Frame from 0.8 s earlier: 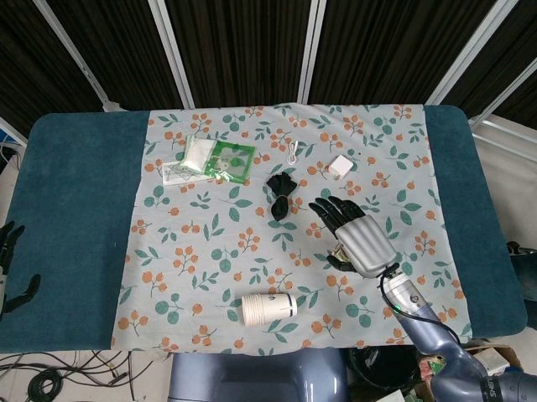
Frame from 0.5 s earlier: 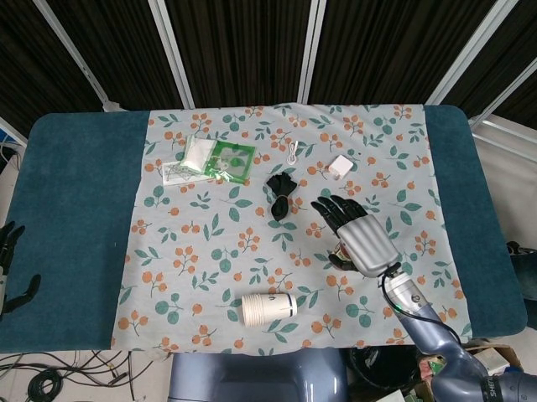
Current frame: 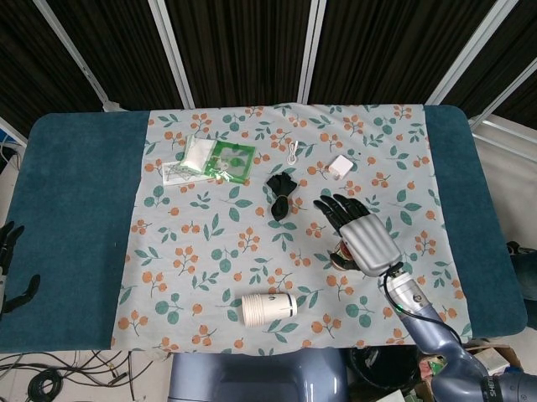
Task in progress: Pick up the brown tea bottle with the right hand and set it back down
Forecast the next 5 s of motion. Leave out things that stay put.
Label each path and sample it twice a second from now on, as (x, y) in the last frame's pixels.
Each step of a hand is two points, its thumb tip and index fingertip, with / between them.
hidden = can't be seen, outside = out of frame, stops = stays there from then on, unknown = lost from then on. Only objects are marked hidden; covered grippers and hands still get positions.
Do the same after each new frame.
brown tea bottle: (349, 251) (349, 251) (349, 251) (349, 251) (349, 251) (348, 251) (347, 247) (351, 235) (362, 215) (357, 208) (342, 210)
right robot hand: (331, 255)/(314, 202) (338, 256)/(327, 199) (364, 262)/(367, 204) (374, 275)/(384, 220) (357, 276)/(368, 225) (340, 268)/(351, 218) (332, 259)/(340, 218) (336, 246)/(337, 216) (350, 235)/(343, 200) (344, 231)/(333, 193) (328, 229)/(319, 194)

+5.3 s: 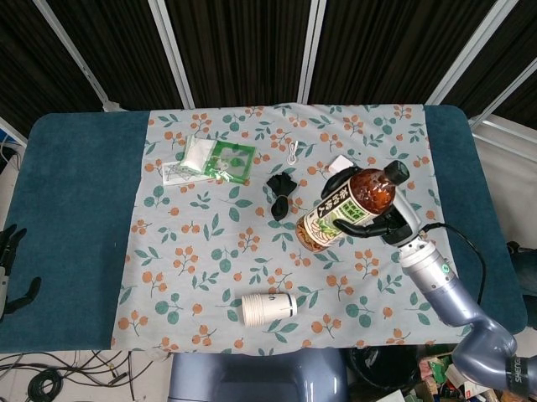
brown tea bottle: (348, 209) (352, 207) (367, 201) (373, 197) (390, 200) (360, 226) (347, 232) (343, 232) (339, 239) stops
right robot hand: (335, 223)/(325, 193) (334, 224)/(334, 193) (352, 219)/(349, 184) (354, 211)/(354, 180) (383, 205)/(371, 181) (345, 235)/(346, 210) (331, 241)/(335, 218) (327, 239)/(332, 217) (324, 246)/(331, 219) (324, 250)/(336, 202) (327, 254)/(346, 199)

